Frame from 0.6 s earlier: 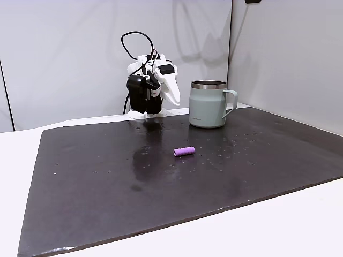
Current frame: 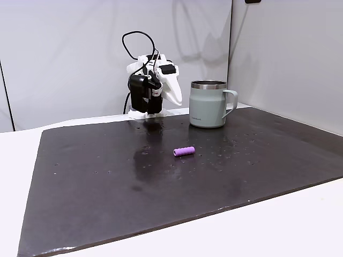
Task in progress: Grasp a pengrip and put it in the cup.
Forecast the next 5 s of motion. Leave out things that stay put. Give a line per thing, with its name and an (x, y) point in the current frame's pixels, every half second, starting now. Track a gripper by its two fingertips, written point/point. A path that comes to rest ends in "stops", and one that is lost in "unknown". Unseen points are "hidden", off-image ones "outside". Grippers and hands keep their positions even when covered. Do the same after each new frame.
purple pen grip: (184, 152) (184, 152) (184, 152) (184, 152) (184, 152) (184, 152) (184, 152) (183, 151) (181, 147) (180, 128) (189, 55)
white robot gripper: (180, 105)/(178, 104) (179, 86)/(176, 92) (178, 68)/(175, 81) (180, 84)/(171, 93) (181, 109)/(169, 111) (183, 131)/(171, 128) (187, 151)/(174, 143) (193, 158)/(182, 150) (186, 150)/(182, 147) (184, 131)/(181, 128) (193, 57)/(189, 55)

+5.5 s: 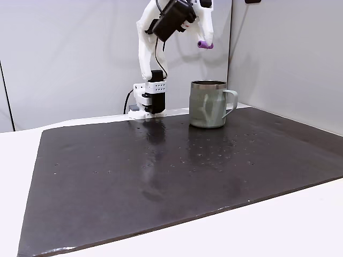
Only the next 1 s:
purple pen grip: (205, 45) (215, 58) (206, 65)
white robot gripper: (209, 46)/(204, 44) (219, 59)/(212, 59) (210, 66)/(203, 66)

